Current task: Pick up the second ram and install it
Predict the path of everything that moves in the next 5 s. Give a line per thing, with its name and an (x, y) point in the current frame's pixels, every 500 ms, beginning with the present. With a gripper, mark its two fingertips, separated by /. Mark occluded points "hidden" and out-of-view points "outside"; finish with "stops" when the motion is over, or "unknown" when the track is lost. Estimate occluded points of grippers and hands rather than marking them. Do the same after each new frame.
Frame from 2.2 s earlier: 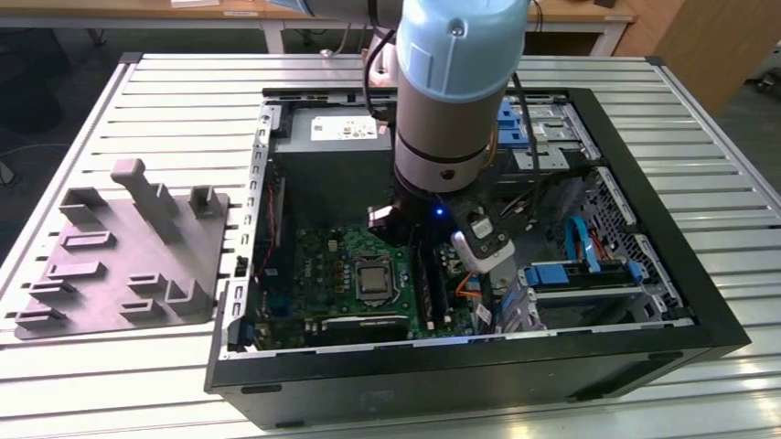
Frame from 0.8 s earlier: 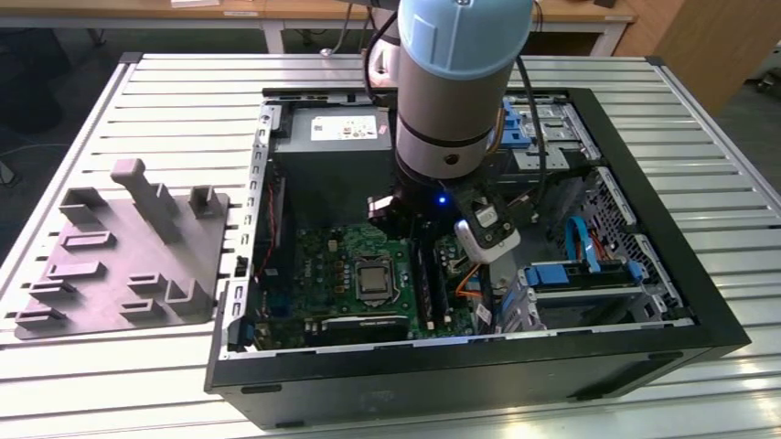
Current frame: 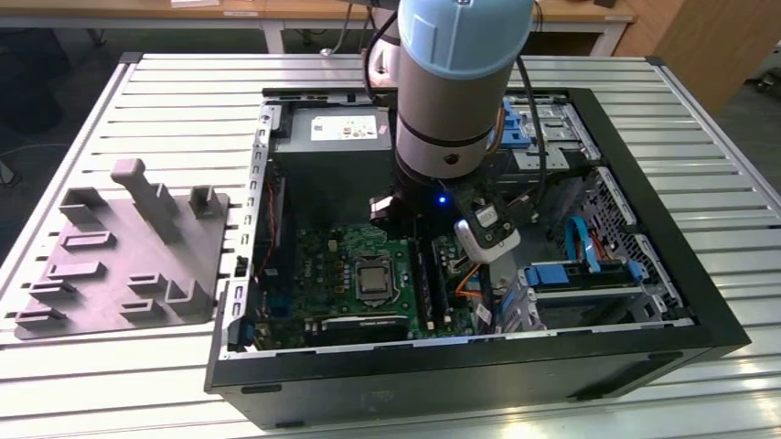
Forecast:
gripper: (426, 252)/(426, 252) (427, 253)/(426, 253) (427, 251)/(427, 251) (428, 249)/(427, 249) (428, 249)/(427, 249) (428, 249)/(427, 249) (427, 247)/(427, 247) (427, 242)/(426, 242) (426, 237)/(425, 237) stops

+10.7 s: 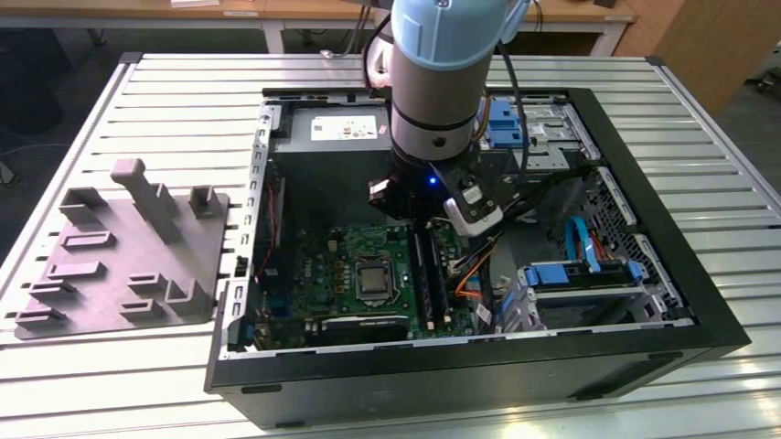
gripper: (421, 234)/(421, 234) (421, 232)/(421, 232) (422, 226)/(422, 226) (422, 226)/(422, 226) (424, 233)/(424, 233) (426, 244)/(425, 244) (427, 253)/(427, 253) (429, 263)/(429, 263) (430, 273)/(430, 273) (432, 282)/(432, 282) (433, 288)/(433, 288)

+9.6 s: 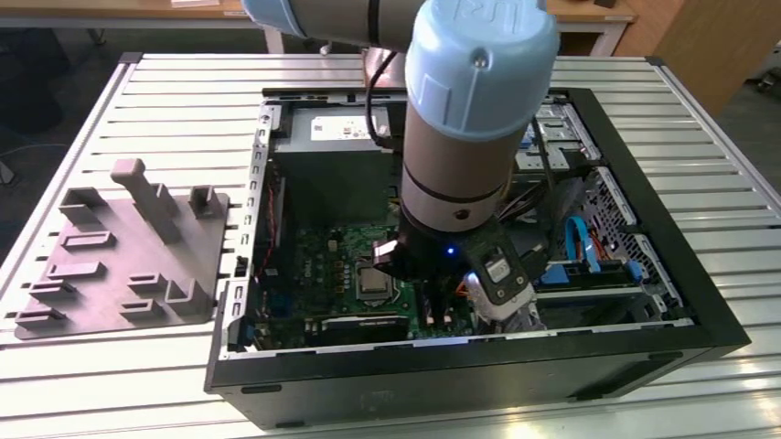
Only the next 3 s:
gripper: (432, 292)/(432, 292) (434, 285)/(434, 285) (434, 283)/(434, 283) (433, 275)/(433, 275) (431, 263)/(431, 263) stops

